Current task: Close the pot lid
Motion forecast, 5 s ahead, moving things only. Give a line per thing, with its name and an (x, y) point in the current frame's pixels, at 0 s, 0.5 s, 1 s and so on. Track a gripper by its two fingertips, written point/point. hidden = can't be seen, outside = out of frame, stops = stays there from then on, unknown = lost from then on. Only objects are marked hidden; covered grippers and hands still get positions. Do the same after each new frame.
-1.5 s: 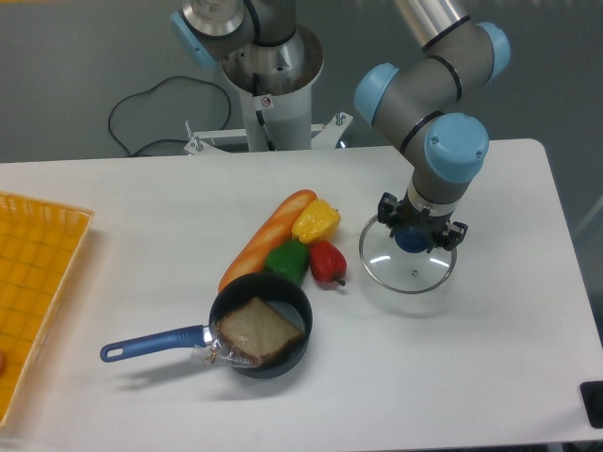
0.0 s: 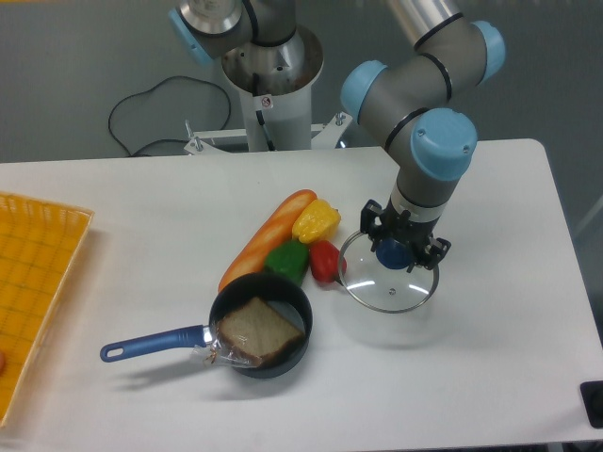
glass pot lid with blue knob: (388, 270) (364, 273) (339, 275) (308, 283) (281, 290) (265, 299) (255, 308) (253, 317) (253, 320) stops
gripper: (406, 267)/(379, 251) (390, 263)/(363, 247) (359, 270)/(332, 253) (329, 276)/(301, 260) (300, 282)/(271, 267) (285, 291)/(256, 276) (273, 300)/(244, 285) (272, 310)/(243, 295) (272, 314)/(243, 299) stops

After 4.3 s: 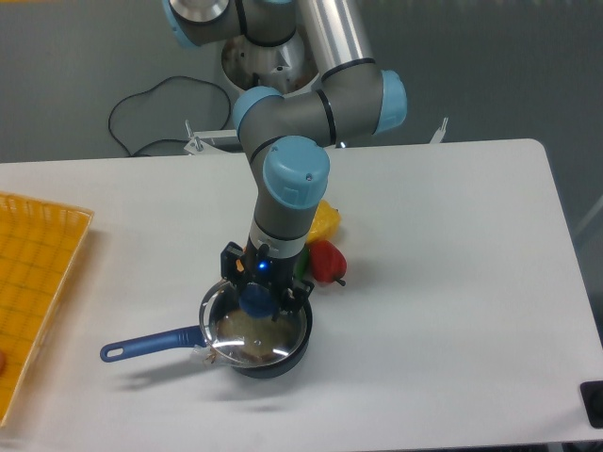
gripper: (272, 315)/(243, 299) (273, 318)/(245, 303) (273, 317)/(245, 302) (273, 317)/(245, 302) (273, 317)/(245, 301) (274, 318)/(245, 302) (277, 319)/(242, 300) (278, 319)/(241, 298) (284, 315)/(237, 289) (317, 296)/(267, 275) (376, 276)/(325, 253)

